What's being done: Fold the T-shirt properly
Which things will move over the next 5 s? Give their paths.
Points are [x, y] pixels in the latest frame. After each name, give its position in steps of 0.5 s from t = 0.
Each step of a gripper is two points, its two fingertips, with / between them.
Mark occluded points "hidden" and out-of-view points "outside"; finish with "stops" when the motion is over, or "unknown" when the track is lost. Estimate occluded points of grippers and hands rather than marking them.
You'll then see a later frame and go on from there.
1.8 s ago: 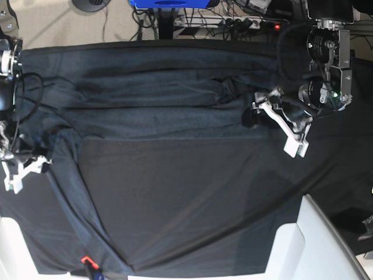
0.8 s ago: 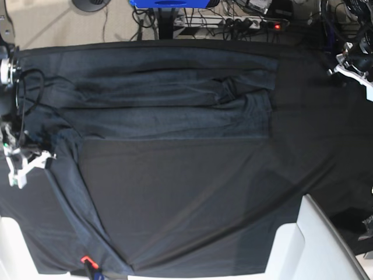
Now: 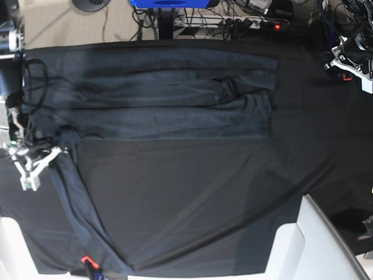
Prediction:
robot's left gripper: [332, 75]/[331, 75] [323, 85]/[323, 85] [323, 85]/[323, 85] [325, 78]/[325, 78] [325, 78]/[325, 78] [325, 78]/[325, 78] [325, 78]/[325, 78] [323, 76]/[323, 76] stops
robot's right gripper: [53, 168]/[52, 168] [59, 145]/[58, 145] [67, 118]/[67, 118] [66, 100]/[66, 100] [73, 93]/[73, 93] [74, 86]/[73, 86] [78, 134]/[59, 135] [63, 183]/[48, 177] [79, 177]/[64, 172] [78, 174]/[78, 174] [87, 172]/[86, 172]

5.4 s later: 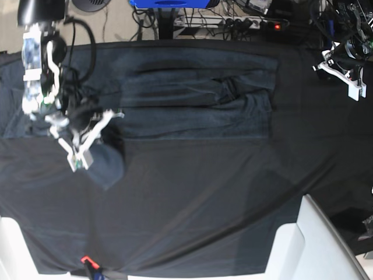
robot's left gripper: [322, 77]/[322, 77] [324, 75]/[324, 75] [327, 74]/[327, 74] [328, 75]/[327, 75] [344, 64]/[344, 64] [356, 55]/[356, 55] [349, 51]/[349, 51] [345, 46]/[345, 46] stops
robot's right gripper: [106, 145]/[105, 145] [142, 113]/[141, 114] [170, 88]/[170, 89] [170, 83]/[170, 83] [172, 80]/[172, 80] [183, 91]/[163, 100] [141, 128]/[122, 131] [142, 155]/[123, 158] [164, 143]/[145, 147] [160, 149]/[143, 152] [158, 156]/[157, 156]

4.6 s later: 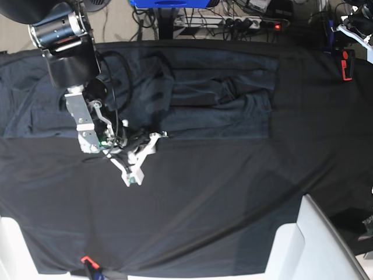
robot's left gripper: [343, 44]/[343, 44] [343, 44]/[343, 44] [343, 48]/[343, 48] [343, 48]/[343, 48] [343, 47]/[342, 48] [343, 47]/[342, 47] [343, 49]/[343, 49] [325, 74]/[302, 75] [282, 91]/[258, 93] [266, 99]/[244, 101] [261, 99]/[241, 101]
robot's right gripper: [155, 149]/[146, 151] [162, 153]/[161, 154] [216, 106]/[215, 106] [236, 119]/[235, 120] [260, 107]/[259, 108] [257, 111]/[256, 112] [249, 150]/[221, 173] [139, 119]/[113, 125] [137, 107]/[112, 113] stops

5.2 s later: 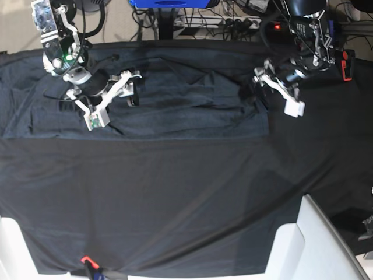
dark blue T-shirt: [137, 93] [155, 93] [177, 93] [165, 93] [154, 93] [149, 93] [148, 93] stops
robot's left gripper: [252, 93]/[244, 94] [270, 94]/[269, 95] [318, 93]/[316, 93] [239, 99]/[237, 99] [201, 105]/[199, 104] [187, 104]/[185, 103] [178, 100]/[176, 100] [172, 94]/[170, 94] [172, 89]/[170, 88] [172, 90]/[169, 89] [163, 89]/[148, 81]
robot's right gripper: [135, 108]/[110, 114] [135, 109]/[110, 114] [136, 108]/[111, 114] [132, 110]/[107, 115] [106, 121]/[81, 122] stops

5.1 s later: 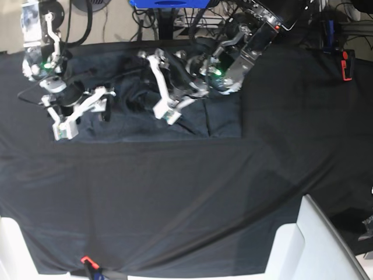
robot's left gripper: [159, 87]/[144, 78] [153, 86]/[138, 74] [213, 96]/[213, 96] [212, 84]/[212, 84] [198, 91]/[198, 91] [187, 98]/[187, 98] [171, 122]/[171, 122] [197, 103]/[197, 103] [205, 84]/[205, 84] [189, 92]/[189, 92] [185, 101]/[185, 101]
robot's right gripper: [105, 124]/[80, 125] [92, 131]/[67, 129] [94, 124]/[70, 123] [94, 125]/[70, 124] stops

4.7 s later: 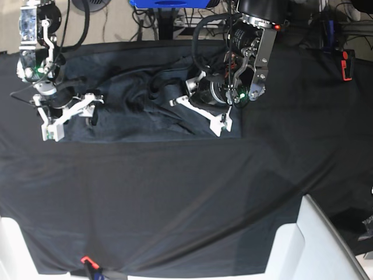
robot's left gripper: [187, 97]/[187, 97] [185, 106]/[185, 106] [173, 120]/[173, 120] [184, 151]/[184, 151] [301, 81]/[301, 81] [318, 71]/[318, 71] [311, 66]/[310, 66] stops
robot's right gripper: [93, 127]/[69, 125] [92, 131]/[68, 129] [92, 131]/[68, 129] [117, 119]/[92, 125] [159, 113]/[133, 123] [179, 97]/[155, 107] [173, 103]/[161, 109] [171, 116]/[170, 117] [165, 123]/[164, 124] [165, 129]/[144, 135] [185, 95]/[163, 104]

